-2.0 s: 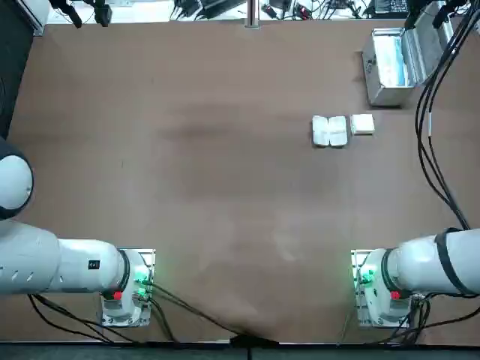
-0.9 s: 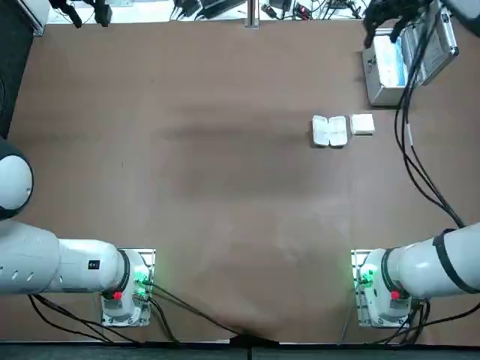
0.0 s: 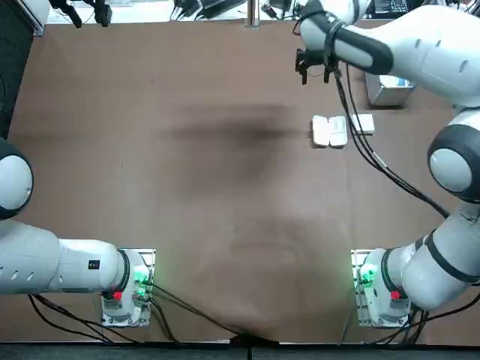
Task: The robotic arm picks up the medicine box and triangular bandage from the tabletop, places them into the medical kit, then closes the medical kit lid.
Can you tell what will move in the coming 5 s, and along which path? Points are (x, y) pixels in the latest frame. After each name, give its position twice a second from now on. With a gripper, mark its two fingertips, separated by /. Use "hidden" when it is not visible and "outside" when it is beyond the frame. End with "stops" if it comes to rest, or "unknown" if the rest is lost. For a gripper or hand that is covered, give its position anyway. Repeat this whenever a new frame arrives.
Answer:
white plastic medicine box: (329, 131) (329, 131) (329, 131) (329, 132) (330, 133) (330, 134) hidden hidden hidden (415, 53) (416, 56)
right gripper: (304, 84)/(326, 83) (299, 101)/(318, 101) (301, 117)/(320, 115) (304, 123)/(320, 121) (308, 125)/(321, 123) (312, 126)/(321, 124) (331, 101)/(340, 99) (350, 76)/(359, 73) (370, 51)/(378, 47) (395, 44)/(403, 42) (398, 48)/(407, 46)

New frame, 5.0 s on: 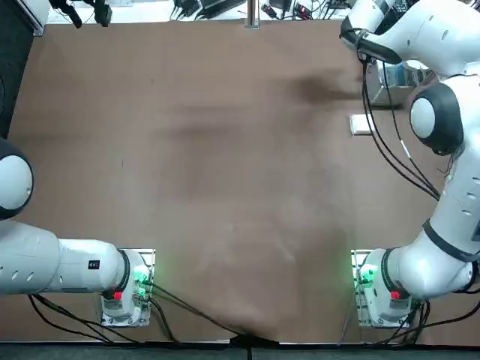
white plastic medicine box: (416, 56) (413, 60) (410, 63) (408, 67) (405, 69) (403, 71) (402, 71) (400, 71) stops
right gripper: (398, 48)/(407, 46) (396, 52)/(405, 50) (394, 56)/(403, 53) (392, 59)/(401, 56) (390, 61)/(401, 59) (386, 61)/(405, 59) (387, 57)/(408, 55) (385, 55)/(408, 54) (384, 54)/(408, 52) (387, 54)/(411, 51) (366, 63)/(389, 59)

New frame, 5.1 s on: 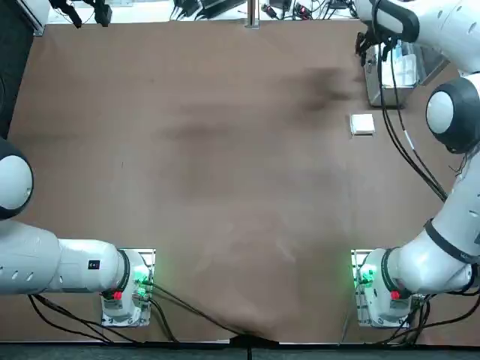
white wrapped triangular bandage: (362, 124) (362, 124) (362, 124) (362, 124) (362, 124) (362, 124) (363, 114) (366, 84) (378, 55) (398, 33) (404, 36)
right gripper: (362, 65)/(385, 61) (343, 88)/(362, 85) (342, 102)/(360, 99) (341, 115)/(357, 113) (343, 116)/(356, 114) (346, 117)/(355, 114) (351, 106)/(357, 104) (360, 72)/(365, 70) (379, 42)/(385, 40) (405, 19)/(411, 18) (411, 23)/(417, 22)

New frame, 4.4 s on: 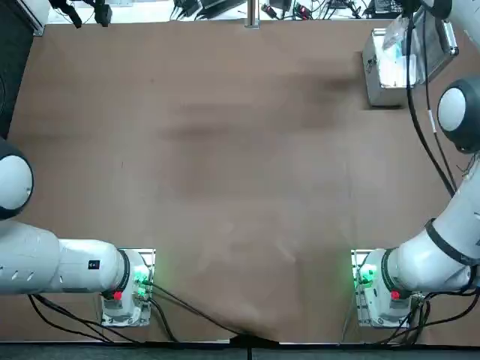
white wrapped triangular bandage: (397, 33) (403, 36) (409, 39) (409, 40) (409, 40) (409, 41) (408, 42) (408, 44) (406, 45) (402, 46) (398, 46)
right gripper: (403, 19)/(409, 17) (410, 23)/(416, 21) (417, 26)/(423, 25) (418, 28)/(424, 26) (418, 29)/(424, 27) (416, 30)/(424, 29) (412, 30)/(426, 30) (408, 31)/(427, 32) (407, 28)/(429, 28) (408, 22)/(430, 22) (409, 16)/(432, 15)

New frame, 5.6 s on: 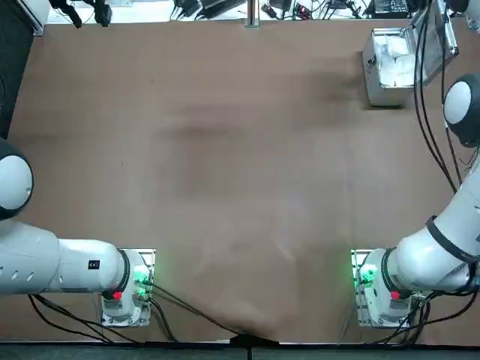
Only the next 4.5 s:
silver medical kit lid: (432, 40) (432, 40) (431, 40) (423, 40) (399, 51) stops
right gripper: (424, 9)/(447, 10) (454, 14)/(474, 13) (459, 26)/(477, 23) (442, 26)/(462, 22) (418, 19)/(441, 15) (413, 18)/(436, 12) (404, 14)/(428, 9) (390, 7)/(415, 5) outside (412, 15)/(439, 15)

